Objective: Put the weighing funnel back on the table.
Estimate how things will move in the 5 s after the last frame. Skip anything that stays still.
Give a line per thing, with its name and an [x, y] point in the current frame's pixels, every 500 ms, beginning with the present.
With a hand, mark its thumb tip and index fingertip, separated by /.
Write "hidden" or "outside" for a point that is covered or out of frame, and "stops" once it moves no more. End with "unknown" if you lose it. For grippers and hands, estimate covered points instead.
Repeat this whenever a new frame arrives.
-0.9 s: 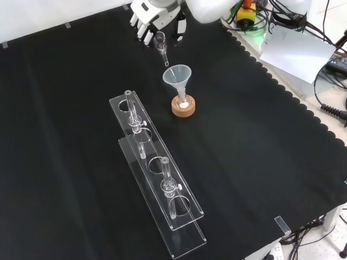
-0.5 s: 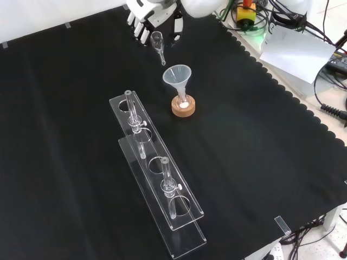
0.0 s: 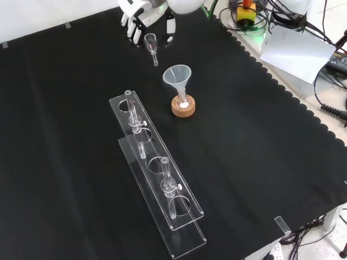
glass weighing funnel: [152, 47] [143, 54] [139, 68] [138, 81] [138, 90] [137, 94] [135, 97] [135, 99] [134, 101] stops
five-fingered robot hand: [166, 46]/[142, 45] [157, 53]/[132, 53] [152, 67]/[129, 68] [150, 80]/[128, 81] [149, 89]/[127, 90] [148, 93]/[127, 94] [146, 96]/[125, 97] [146, 98]/[125, 99] [146, 99]/[125, 100] stops

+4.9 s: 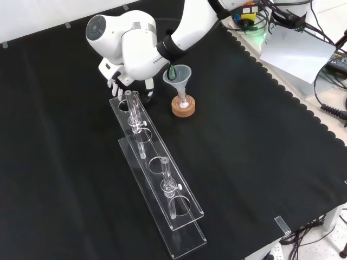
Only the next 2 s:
five-fingered robot hand: [147, 101]/[125, 102] [146, 101]/[124, 102] [147, 90]/[120, 90] [147, 78]/[117, 77] [148, 67]/[114, 65]

